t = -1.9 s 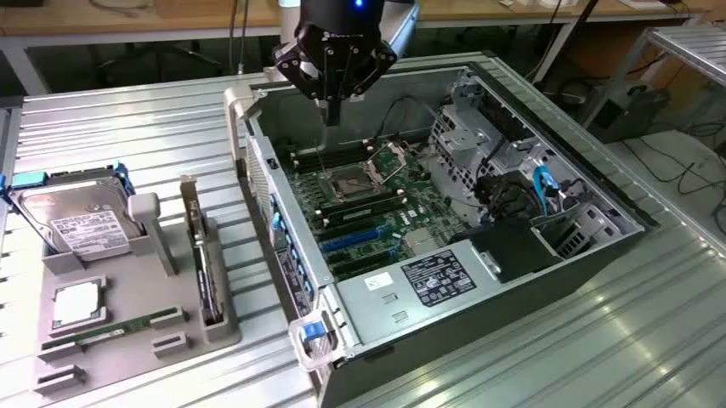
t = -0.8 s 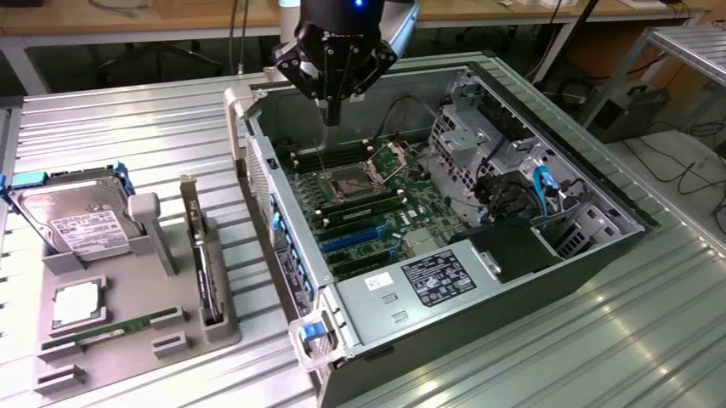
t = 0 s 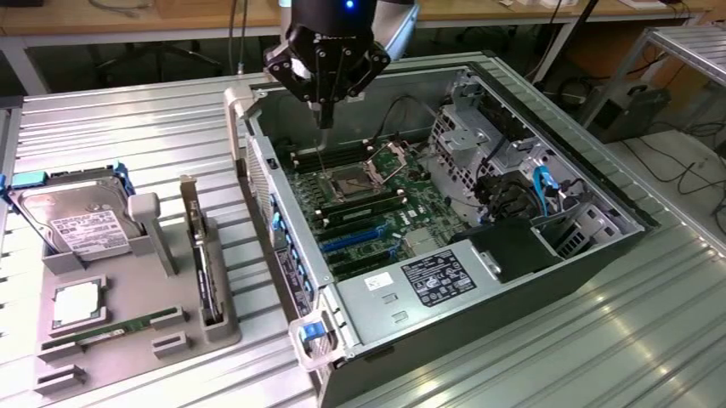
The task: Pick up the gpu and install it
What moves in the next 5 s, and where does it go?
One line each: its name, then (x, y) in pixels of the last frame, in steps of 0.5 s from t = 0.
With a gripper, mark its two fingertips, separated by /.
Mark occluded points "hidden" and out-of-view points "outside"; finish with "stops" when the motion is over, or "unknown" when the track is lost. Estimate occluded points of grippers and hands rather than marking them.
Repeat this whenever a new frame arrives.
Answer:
gripper: (324, 125)/(324, 125) (307, 132)/(307, 132) (284, 143)/(283, 143) (261, 153)/(261, 153) (239, 164)/(239, 164) (218, 177)/(218, 177) (195, 189)/(195, 189) (190, 191)/(190, 191) (190, 191)/(190, 191) (191, 191)/(190, 191) (201, 189)/(179, 193)

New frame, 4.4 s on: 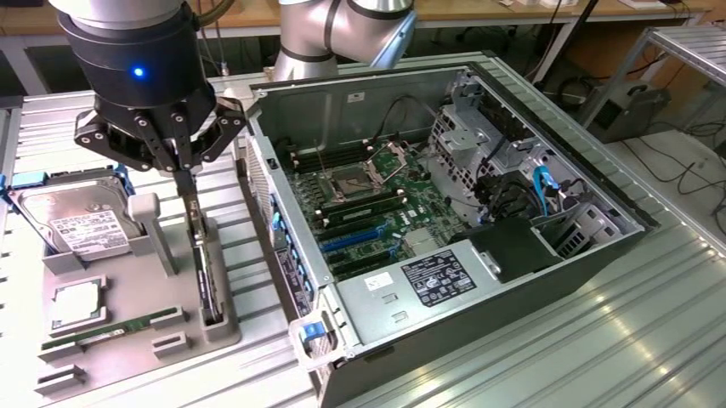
gripper: (190, 191)/(190, 191) (198, 190)/(182, 193) (204, 189)/(176, 194) (206, 197)/(179, 202) (208, 203)/(181, 208) (209, 210)/(183, 215) (211, 217)/(184, 222) (211, 224)/(185, 229) (210, 231)/(184, 237) (209, 237)/(184, 243) (210, 243)/(185, 248)

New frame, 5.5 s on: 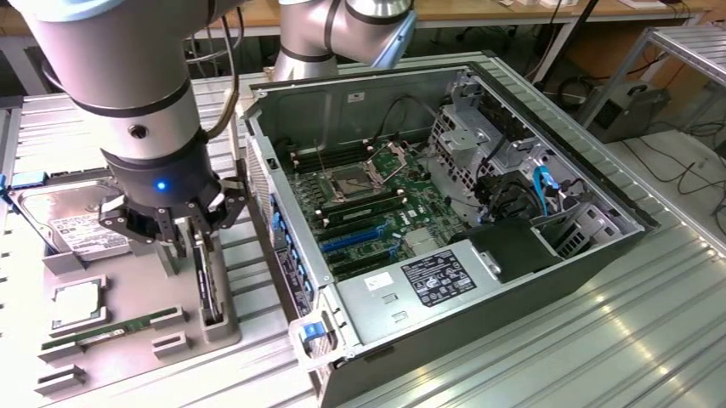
gripper: (211, 248)/(186, 254) (212, 253)/(188, 258) (213, 257)/(190, 263) (215, 262)/(192, 267) (215, 263)/(192, 268) (215, 264)/(192, 269) (214, 265)/(194, 269) (211, 265)/(197, 269) (211, 264)/(196, 269) (209, 259)/(194, 263) (206, 249)/(191, 254)

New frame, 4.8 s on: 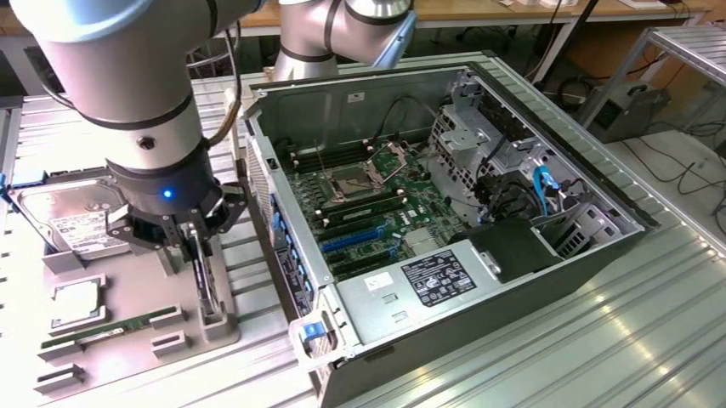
graphics card with metal bracket: (200, 253) (199, 240) (199, 226) (199, 213) (208, 200) (231, 188) (255, 177) (279, 165) (302, 155) (329, 150) (355, 146)
gripper: (208, 254)/(193, 259) (205, 242)/(189, 246) (204, 227)/(187, 231) (206, 211)/(189, 215) (213, 196)/(194, 201) (224, 182)/(205, 186) (251, 159)/(231, 163) (279, 147)/(260, 150) (309, 141)/(292, 144) (336, 136)/(320, 139) (364, 138)/(349, 141)

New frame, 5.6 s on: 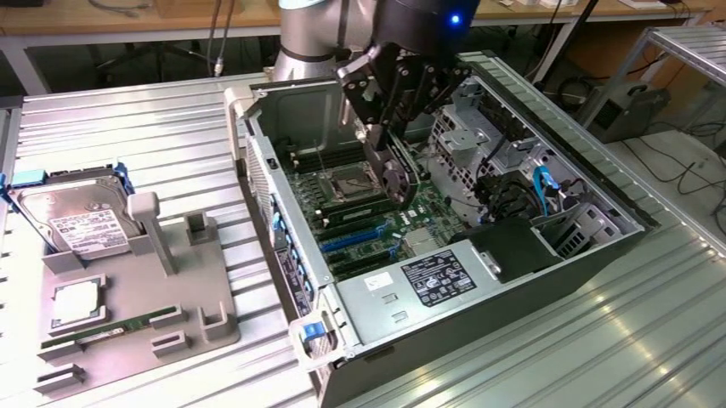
graphics card with metal bracket: (383, 144) (396, 145) (404, 146) (408, 147) (408, 147) (408, 148) (407, 148) (406, 149) stops
gripper: (387, 142)/(374, 145) (404, 144)/(391, 147) (419, 145)/(406, 148) (419, 145)/(407, 148) (419, 145)/(407, 148) (419, 145)/(407, 148) (418, 145)/(406, 148) (417, 145)/(406, 149) stops

